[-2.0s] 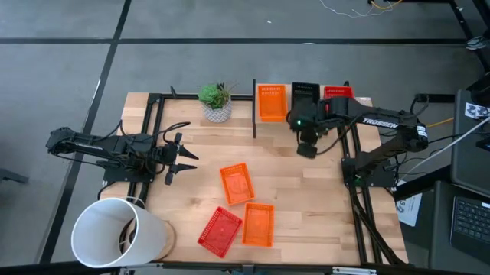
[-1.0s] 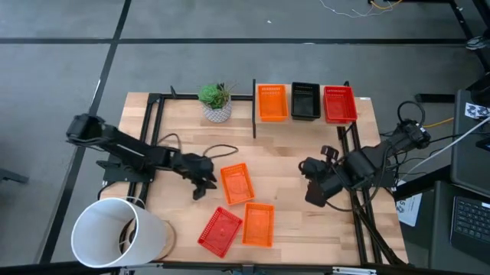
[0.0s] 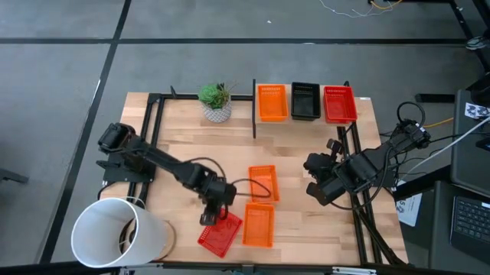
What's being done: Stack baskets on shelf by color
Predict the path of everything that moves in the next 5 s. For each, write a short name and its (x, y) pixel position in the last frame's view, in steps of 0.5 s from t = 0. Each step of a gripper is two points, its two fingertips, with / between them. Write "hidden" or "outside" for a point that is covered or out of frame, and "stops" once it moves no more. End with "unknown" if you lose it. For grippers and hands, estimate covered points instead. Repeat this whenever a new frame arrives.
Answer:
orange plastic basket: (263, 184) (263, 184) (275, 182) (294, 178) (296, 177) (296, 177) (296, 177) (297, 177) (297, 177) (296, 174) (296, 168)
orange plastic basket: (258, 225) (258, 225) (262, 226) (269, 227) (269, 227) (269, 227) (269, 227) (269, 227) (266, 225) (267, 205) (267, 191)
red plastic basket: (220, 231) (220, 231) (238, 203) (258, 183) (258, 180) (254, 176) (249, 172) (248, 171) (248, 171) (246, 170) (243, 169)
robot's left gripper: (220, 206)/(219, 213) (224, 219)/(223, 226) (249, 193)/(248, 199) (266, 166)/(266, 172) (257, 185)/(256, 191) (254, 173)/(253, 178) (247, 161)/(247, 166) (263, 203)/(262, 210) (270, 217)/(269, 224) (270, 192)/(270, 198) (271, 178)/(270, 184)
robot's right gripper: (311, 166)/(313, 163) (311, 166)/(312, 163) (311, 166)/(312, 163) (311, 167)/(313, 163) (318, 172)/(320, 169) (312, 181)/(313, 178) (310, 181)/(312, 178) (321, 165)/(323, 163) stops

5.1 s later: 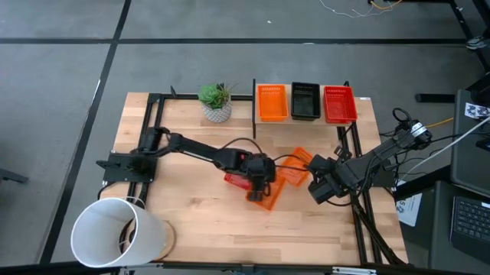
orange plastic basket: (296, 167) (296, 167) (296, 167) (296, 167) (296, 167) (300, 164) (297, 151) (281, 116) (275, 87) (274, 93) (272, 96)
robot's left gripper: (269, 179)/(269, 185) (233, 163)/(232, 169) (197, 154)/(197, 160) (203, 159)/(203, 165) (205, 158)/(205, 164) (207, 158)/(207, 164) (207, 157)/(207, 163) (207, 154)/(207, 160) (198, 163)/(198, 168) stops
robot's right gripper: (322, 169)/(324, 166) (305, 183)/(307, 180) (297, 183)/(298, 180) (294, 184)/(296, 181) (292, 186)/(293, 183) (296, 186)/(296, 186) (296, 182)/(296, 182) (278, 130)/(278, 130) (274, 107)/(274, 107) (277, 112)/(277, 112) (277, 115)/(277, 115)

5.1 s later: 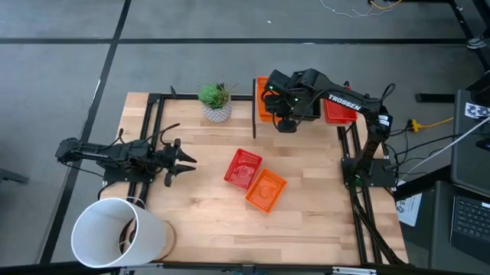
orange plastic basket: (266, 191) (266, 191) (266, 191) (266, 191) (266, 191) (266, 191) (278, 183) (290, 175) stops
robot's right gripper: (277, 115)/(277, 115) (279, 115)/(279, 115) (278, 117)/(278, 112) (277, 115)/(278, 109) (275, 164)/(274, 159) (261, 198)/(260, 193) (284, 185)/(284, 180) (297, 167)/(297, 162) (297, 192)/(296, 187) stops

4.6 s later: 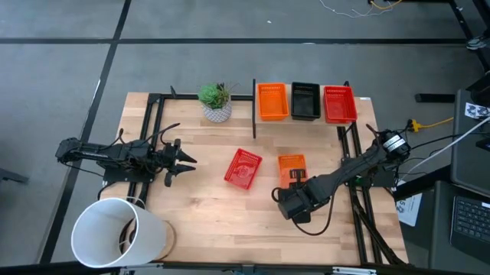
orange plastic basket: (292, 173) (292, 173) (289, 169) (280, 152) (272, 106) (273, 98) stops
robot's right gripper: (292, 198)/(292, 192) (297, 193)/(296, 188) (292, 192)/(292, 192) (280, 170)/(280, 170) (273, 123)/(273, 123) (275, 115)/(275, 115) (276, 113)/(276, 109) (272, 115)/(272, 109) (277, 129)/(278, 123) (270, 108)/(271, 102) (266, 109)/(268, 103)

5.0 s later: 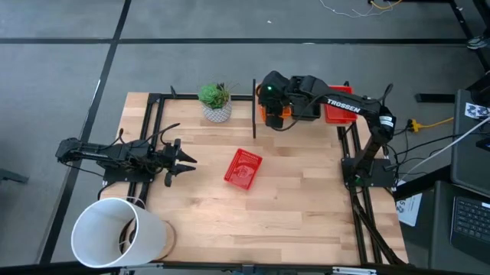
robot's right gripper: (266, 109)/(268, 103) (263, 110)/(265, 104) (260, 107)/(263, 102) (272, 99)/(275, 93) (302, 106)/(305, 100) (313, 112)/(315, 106) (317, 112)/(319, 106) (320, 111)/(321, 105) (311, 111)/(314, 105) (314, 128)/(317, 122) (319, 156)/(322, 151)

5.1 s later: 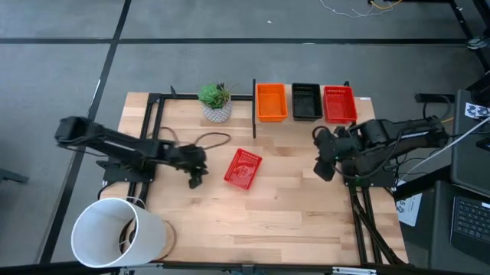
red plastic basket: (243, 169) (265, 169) (277, 169) (277, 169) (277, 169) (277, 168) (286, 168) (303, 163) (313, 118) (335, 100) (347, 90)
robot's left gripper: (207, 168)/(208, 173) (259, 172)/(259, 177) (212, 172)/(211, 178) (192, 167)/(193, 172) (193, 165)/(194, 170) stops
robot's right gripper: (317, 160)/(320, 154) (313, 169)/(315, 163) (302, 184)/(302, 177) (288, 188)/(286, 182) (285, 191)/(283, 185) (283, 188)/(282, 182) (287, 186)/(287, 186) (298, 188)/(298, 188) (301, 140)/(301, 140) (326, 102)/(326, 102) (331, 108)/(331, 108)

